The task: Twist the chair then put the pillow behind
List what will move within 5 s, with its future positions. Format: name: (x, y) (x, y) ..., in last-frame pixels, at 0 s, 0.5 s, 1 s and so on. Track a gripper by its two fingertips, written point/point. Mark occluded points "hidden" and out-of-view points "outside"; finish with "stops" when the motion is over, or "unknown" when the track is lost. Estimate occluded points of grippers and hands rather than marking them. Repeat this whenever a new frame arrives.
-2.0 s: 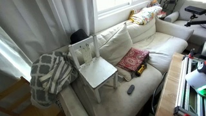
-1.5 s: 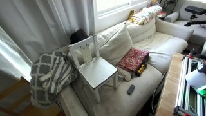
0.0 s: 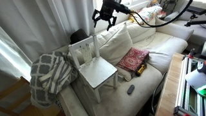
gripper: (107, 31)/(95, 28) (105, 31)/(93, 28) (95, 39)/(84, 34) (91, 43)/(80, 37) (88, 44)/(77, 37) (85, 47)/(75, 40) (82, 48)/(73, 40) (80, 50)/(72, 42) (77, 50)/(71, 42) (77, 51)/(72, 45) (78, 52)/(72, 45)

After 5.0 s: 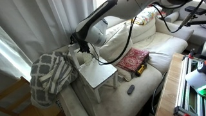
small white wooden chair: (93, 68) (93, 68) (93, 67) (94, 68) (94, 69) (94, 71) (94, 72) (95, 73) (96, 73) (97, 74) (96, 76)
gripper: (78, 52)/(72, 45) (75, 50)/(73, 47) (76, 50)/(74, 47) (78, 51)/(76, 50) (78, 55)/(75, 54) (80, 57)/(77, 56) (82, 56)/(80, 56) (83, 57)/(80, 57) (83, 57)/(81, 58) (86, 54)/(83, 55) (86, 59)/(83, 60)

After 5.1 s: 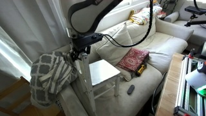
small white wooden chair: (96, 77) (95, 78) (93, 79) stops
gripper: (84, 60)/(82, 61) (84, 61)/(77, 65) (86, 59)/(75, 67) (80, 59)/(68, 65) (79, 54)/(66, 58) (90, 32)/(78, 32) (103, 31)/(93, 32) (104, 32)/(94, 32) (111, 36)/(103, 35) (112, 40)/(105, 38) (111, 42)/(105, 40)

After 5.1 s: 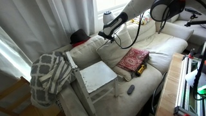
cream square pillow: (115, 47) (115, 47) (115, 47) (113, 44) (111, 42) (110, 39) (108, 41) (107, 45) (104, 49) (101, 51) (96, 57)
gripper: (112, 42)/(105, 40) (113, 43)/(109, 41) (113, 42)/(111, 42) (112, 38)/(111, 38) (111, 31)/(109, 31) (111, 23)/(109, 24) (111, 20)/(110, 20) (104, 26)/(102, 26) (98, 32)/(96, 33) (96, 33)/(95, 33) (89, 43)/(88, 43)

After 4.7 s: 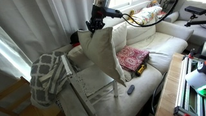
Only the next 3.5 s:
cream square pillow: (100, 53) (93, 60) (89, 67) (87, 71) (85, 73) stops
gripper: (94, 37)/(92, 37) (85, 45)/(83, 45) (82, 51)/(80, 51) (80, 55)/(78, 55) (80, 56)/(74, 56) (83, 48)/(70, 46) (92, 32)/(80, 29) (102, 5)/outside

